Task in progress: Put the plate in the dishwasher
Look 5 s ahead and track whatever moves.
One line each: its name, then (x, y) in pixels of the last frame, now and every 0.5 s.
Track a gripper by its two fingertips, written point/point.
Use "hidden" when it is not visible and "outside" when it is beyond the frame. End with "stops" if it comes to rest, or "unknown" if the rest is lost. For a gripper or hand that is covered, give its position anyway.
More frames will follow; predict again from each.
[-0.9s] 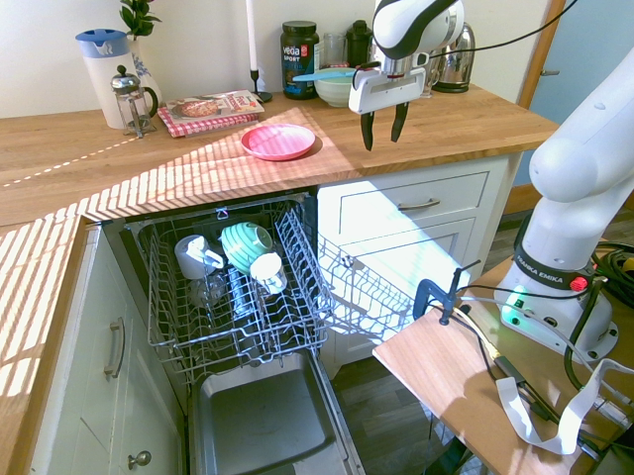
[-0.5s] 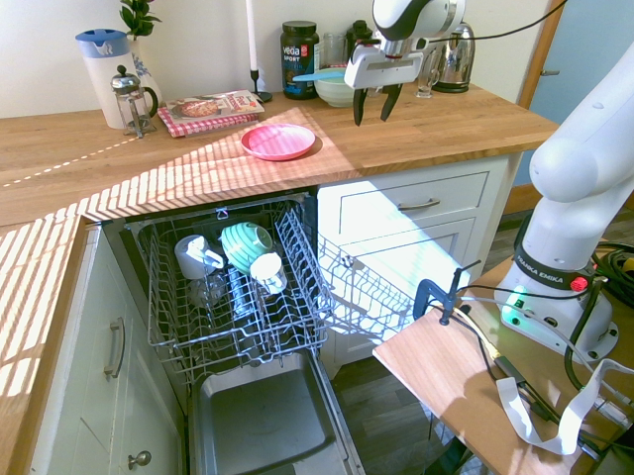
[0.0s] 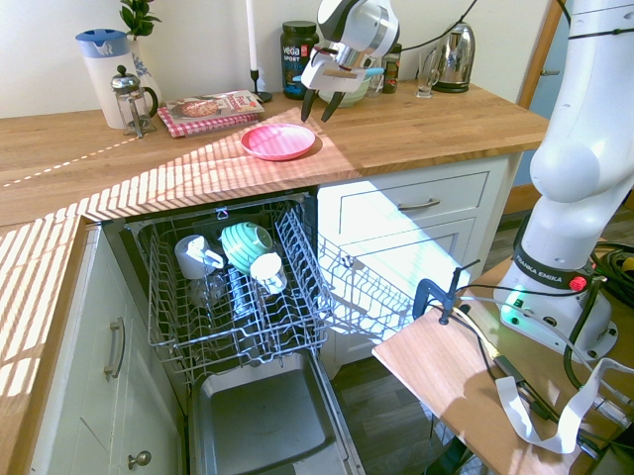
pink plate: (278, 142) (278, 142) (278, 142) (278, 142) (276, 143) (277, 144) (282, 134) (226, 120) (213, 226) (213, 254) (213, 282)
robot gripper: (303, 122)/(324, 122) (291, 124)/(306, 125) (290, 130)/(303, 128) (289, 136)/(302, 131) (291, 138)/(298, 135) (292, 137)/(295, 136) (291, 117)/(293, 116) (231, 92)/(232, 89) (206, 204)/(206, 200) (197, 239)/(196, 235) (187, 274)/(186, 270)

